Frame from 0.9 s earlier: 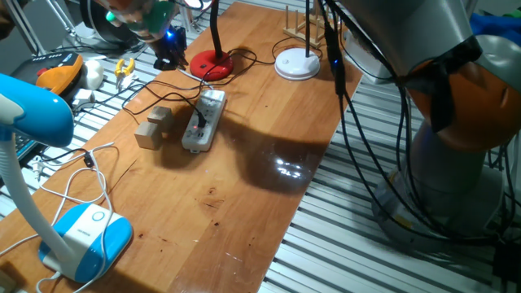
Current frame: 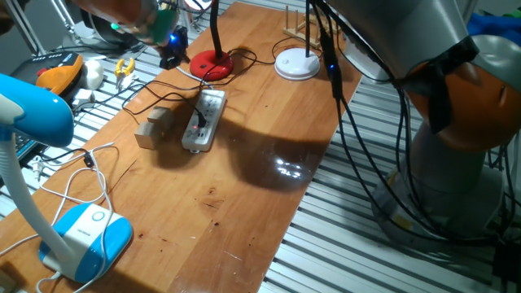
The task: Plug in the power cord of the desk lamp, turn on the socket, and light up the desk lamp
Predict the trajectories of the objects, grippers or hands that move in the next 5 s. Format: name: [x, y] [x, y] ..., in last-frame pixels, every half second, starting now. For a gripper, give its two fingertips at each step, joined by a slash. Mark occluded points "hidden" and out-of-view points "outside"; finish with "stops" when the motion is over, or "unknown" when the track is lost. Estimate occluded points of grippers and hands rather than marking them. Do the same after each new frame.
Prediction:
gripper: [184, 62]/[184, 61] [186, 57]/[186, 57] [190, 57]/[190, 57] [194, 57]/[194, 57] [195, 58]/[195, 58] [197, 60]/[197, 60] [200, 61]/[200, 61] [200, 63]/[200, 63] [200, 63]/[200, 63] [199, 65]/[199, 65] [196, 61]/[196, 61]

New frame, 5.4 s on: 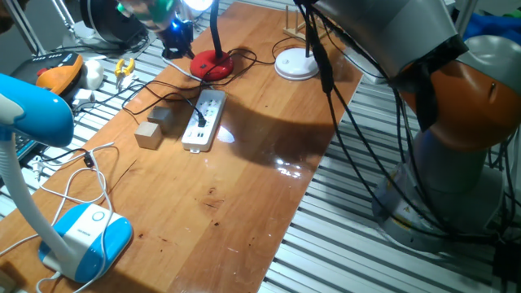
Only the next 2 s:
gripper: [189, 57]/[189, 57] [188, 61]/[188, 61] [191, 71]/[191, 71] [199, 74]/[199, 74] [198, 76]/[198, 76]

